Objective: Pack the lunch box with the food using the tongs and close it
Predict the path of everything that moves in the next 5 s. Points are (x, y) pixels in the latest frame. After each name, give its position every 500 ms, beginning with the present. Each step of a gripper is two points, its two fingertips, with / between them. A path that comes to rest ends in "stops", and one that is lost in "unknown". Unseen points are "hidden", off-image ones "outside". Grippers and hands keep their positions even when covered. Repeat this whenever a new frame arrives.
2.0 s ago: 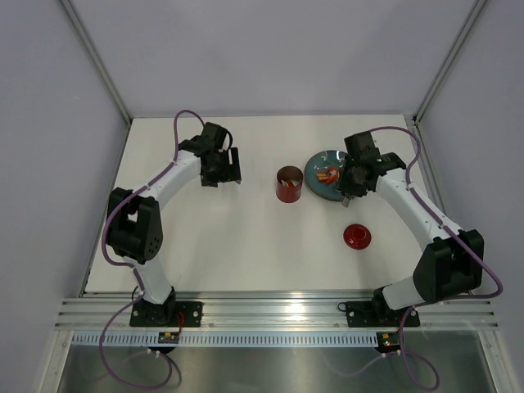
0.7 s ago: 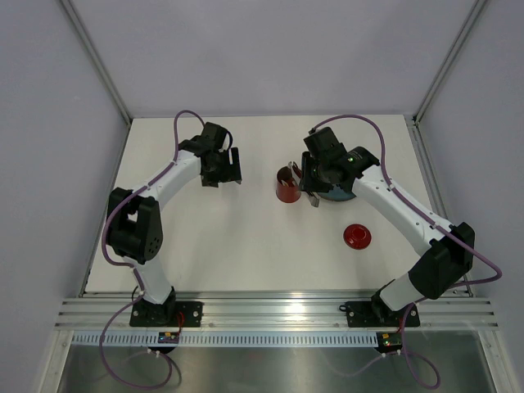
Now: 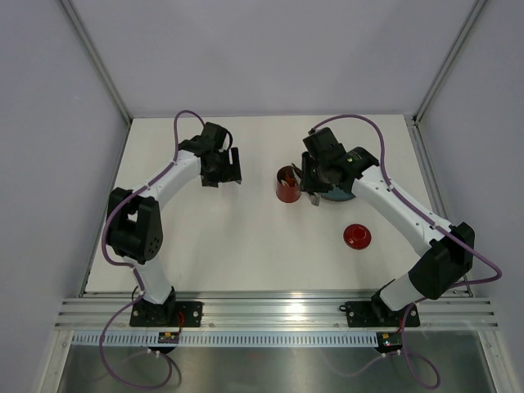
metal tongs: (304, 183) (337, 184) (359, 190) (358, 191) (357, 189) (356, 189) (354, 190) (355, 180) (334, 173) (313, 177) (306, 180)
golden-brown food piece: hidden hidden (349, 188) (349, 188) hidden hidden (346, 187) (345, 177) (320, 168) (296, 172) (292, 177)
robot's right gripper: (301, 188)/(308, 189) (333, 178)/(339, 179) (356, 199)/(364, 201) (354, 197)/(364, 200) (352, 192)/(363, 195) (350, 192)/(362, 195) (351, 195)/(358, 197) (351, 185)/(359, 187) (336, 174)/(344, 176) (308, 185)/(315, 186) (302, 186)/(311, 186)

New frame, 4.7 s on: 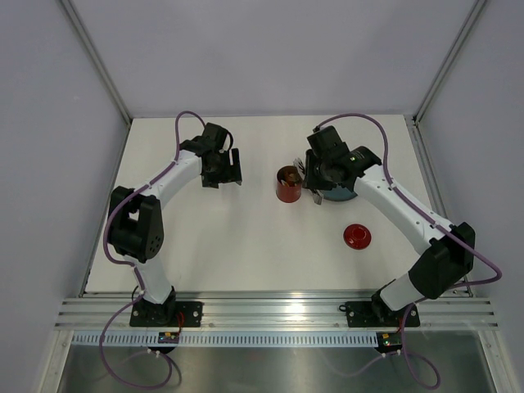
metal tongs: (308, 180) (305, 180) (313, 174) (332, 176) (336, 182) (336, 185) (337, 188) (339, 183) (324, 172) (307, 182) (305, 189)
red and white shrimp: hidden hidden hidden (332, 174) hidden hidden (333, 175) (334, 165) (314, 148) (293, 161) (290, 168)
robot's right gripper: (305, 185)/(312, 186) (300, 185)/(311, 185) (307, 179)/(317, 179) (332, 179)/(342, 182) (328, 187)/(338, 190) (329, 193)/(339, 195) (332, 194)/(342, 196) (336, 191)/(343, 193) (323, 174)/(331, 176) (303, 187)/(311, 188) (302, 194)/(310, 195)

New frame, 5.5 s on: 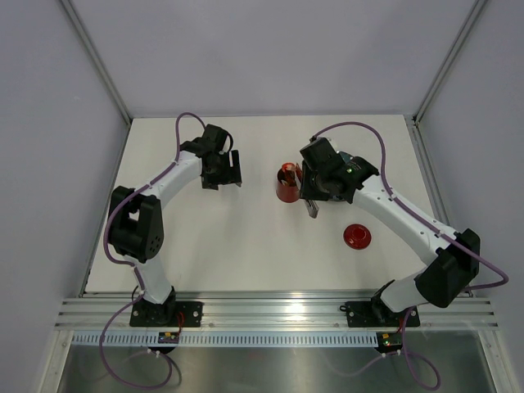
metal tongs: (305, 191) (305, 192) (307, 188) (309, 180) (311, 173) (337, 177) (331, 185) (329, 187) (330, 188) stops
red and white shrimp: (289, 170) (290, 172) (290, 175) (289, 178) stops
robot's right gripper: (301, 195)/(309, 196) (302, 197)/(310, 198) (301, 197)/(310, 198) (301, 197)/(311, 198) (302, 181)/(312, 182) (331, 184)/(342, 187) (325, 190)/(337, 192) (325, 193)/(337, 194) (327, 194)/(340, 195) (330, 195)/(337, 196) (332, 192)/(339, 193)

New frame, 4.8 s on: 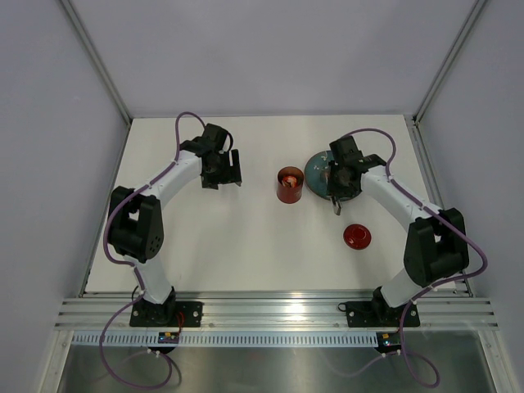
metal tongs: (332, 191) (337, 185) (316, 184) (308, 189) (307, 191) (307, 192) (307, 188) (301, 190) (266, 211) (248, 220) (252, 221)
orange striped food piece: (327, 174) (334, 167) (308, 163) (299, 169) (295, 175) (292, 179) stops
robot's left gripper: (219, 187)/(239, 184) (219, 187)/(239, 184) (219, 187)/(240, 184) (219, 187)/(240, 184) (219, 187)/(240, 184) (219, 187)/(240, 184) (219, 187)/(240, 184) (215, 185)/(236, 181) (193, 154)/(215, 146) (186, 148)/(209, 139) (190, 154)/(212, 146)
robot's right gripper: (330, 195)/(337, 195) (335, 190)/(342, 191) (314, 190)/(321, 190) (306, 195)/(313, 195) (304, 196)/(314, 196) (304, 196)/(314, 196) (303, 193)/(314, 192) (302, 195)/(307, 195) (264, 218)/(268, 216) (241, 236)/(261, 224) (251, 202)/(277, 193)

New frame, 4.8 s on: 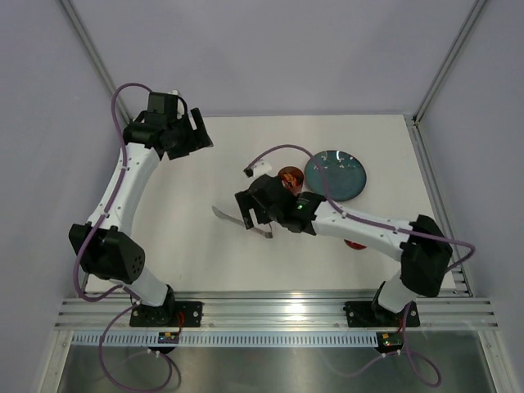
round red lid: (357, 237) (357, 237) (357, 237) (357, 237) (357, 236) (353, 224) (347, 203) (334, 186) (309, 175) (294, 173) (288, 175)
robot's left gripper: (189, 152)/(211, 143) (191, 154)/(213, 146) (193, 155)/(214, 147) (194, 156)/(216, 148) (195, 158)/(216, 150) (195, 158)/(216, 150) (196, 158)/(217, 150) (198, 161)/(219, 153) (198, 164)/(219, 156) stops
robot's right gripper: (245, 215)/(269, 204) (263, 212)/(289, 204) (342, 222)/(369, 233) (343, 233)/(367, 245) (347, 228)/(368, 238) (350, 227)/(365, 234) (351, 211)/(366, 219) (319, 174)/(337, 177) (295, 166)/(311, 167) (287, 171)/(303, 171) (281, 173)/(297, 173)

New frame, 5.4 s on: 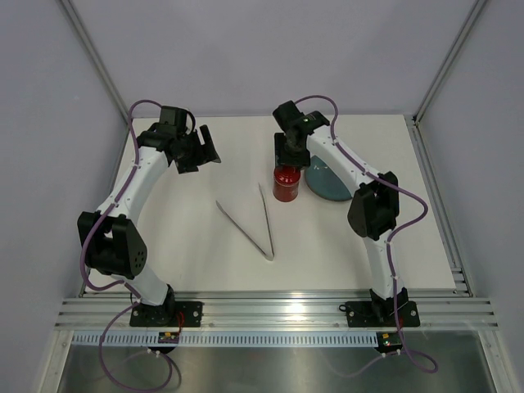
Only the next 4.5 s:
robot's left gripper: (198, 168)/(219, 160) (198, 168)/(219, 160) (198, 168)/(219, 160) (198, 170)/(219, 162) (198, 170)/(219, 162) (198, 170)/(219, 162) (199, 169)/(220, 161) (211, 166)/(233, 159) stops

